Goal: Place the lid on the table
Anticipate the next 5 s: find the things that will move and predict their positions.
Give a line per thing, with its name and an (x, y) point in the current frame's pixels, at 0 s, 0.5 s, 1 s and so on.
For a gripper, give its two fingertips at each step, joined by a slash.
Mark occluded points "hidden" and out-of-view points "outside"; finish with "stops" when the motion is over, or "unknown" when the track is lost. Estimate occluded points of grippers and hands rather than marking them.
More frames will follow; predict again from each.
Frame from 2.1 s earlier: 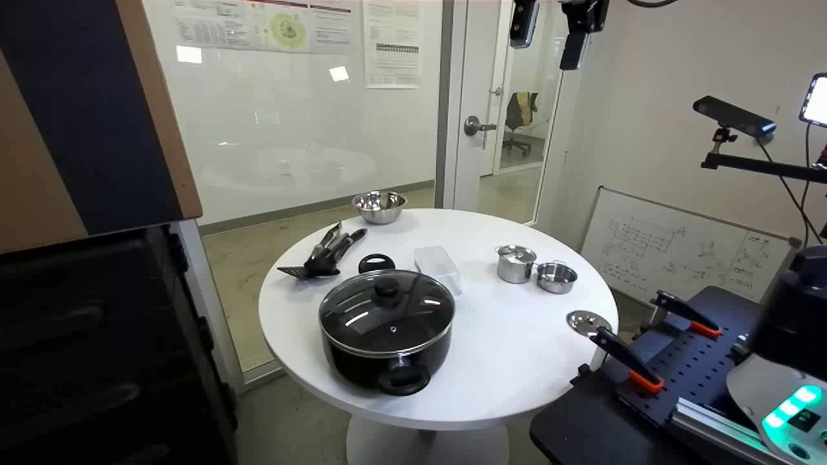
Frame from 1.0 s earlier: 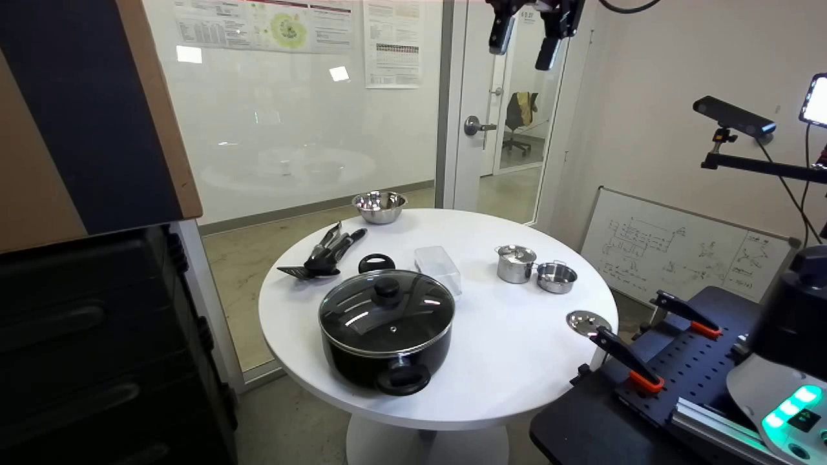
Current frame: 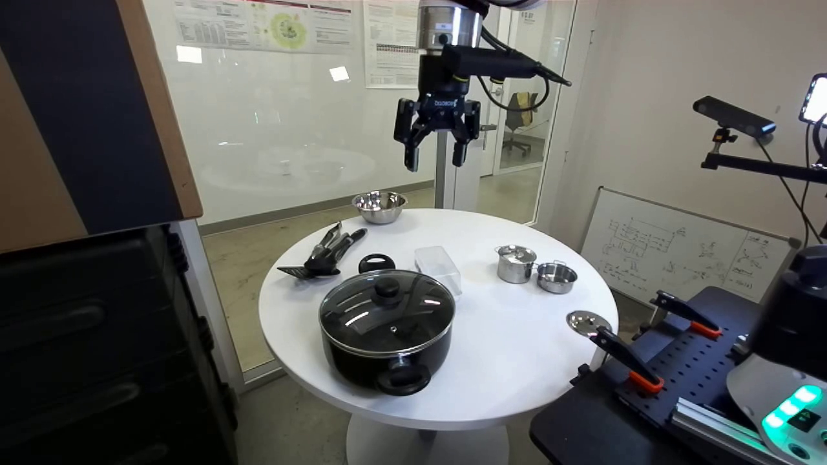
gripper: (455, 165)/(414, 170) (448, 163)/(405, 167) (443, 186)/(400, 193) (431, 230)/(389, 242) (421, 252)/(381, 268) (415, 264)/(378, 282) (403, 275)/(366, 295) (391, 282)/(371, 292) (380, 285)/(380, 285) (383, 275)/(367, 282) (396, 253)/(358, 271)

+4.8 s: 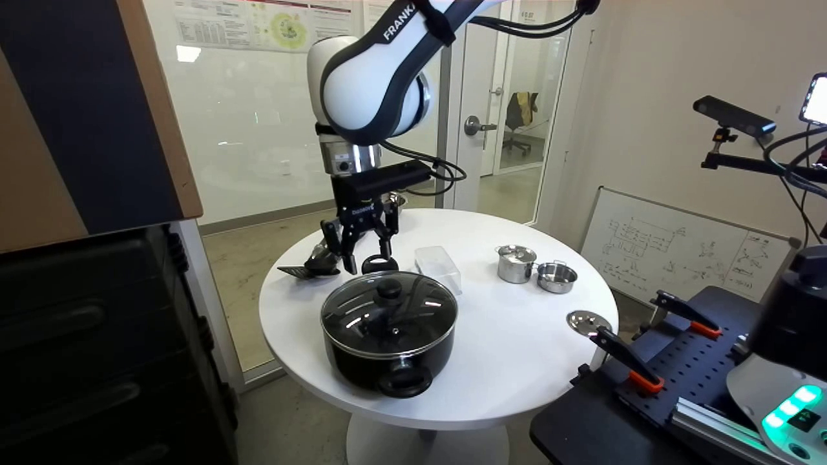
gripper: (385, 258)/(355, 271) (416, 260)/(378, 280) (428, 267)/(391, 288) (423, 267)/(386, 287) (424, 272)/(389, 291) (412, 280)/(391, 292) (406, 284)/(400, 287) (415, 276)/(389, 290) (418, 271)/(382, 292) (408, 279)/(381, 294) (399, 282)/(379, 293)

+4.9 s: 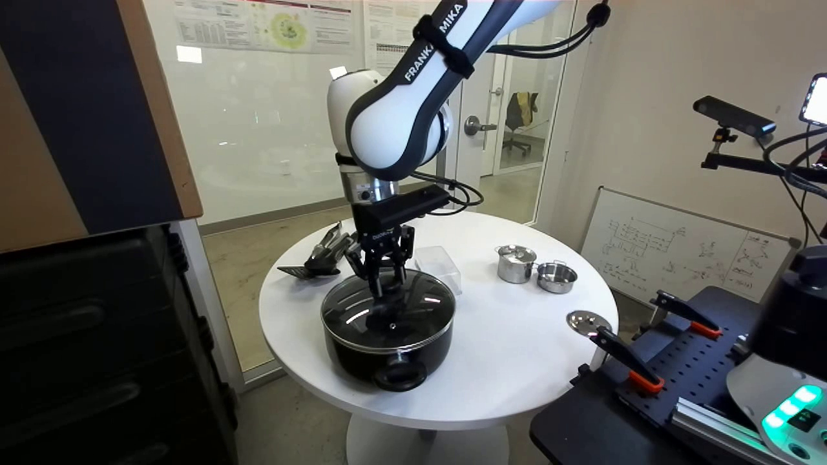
glass lid with black knob: (388, 309) (384, 300) (417, 284) (453, 271) (486, 274) (498, 284) (528, 293) (534, 300) (522, 314) (509, 324) (505, 329)
gripper: (399, 282)/(380, 293) (396, 276)/(376, 286) (405, 241)/(385, 250) (473, 244)/(454, 252) (494, 248)/(476, 256) (502, 258)/(484, 267) (533, 267)/(515, 277) (542, 272)/(525, 282) (525, 291)/(507, 301) (513, 304)/(495, 313) (507, 303)/(489, 313)

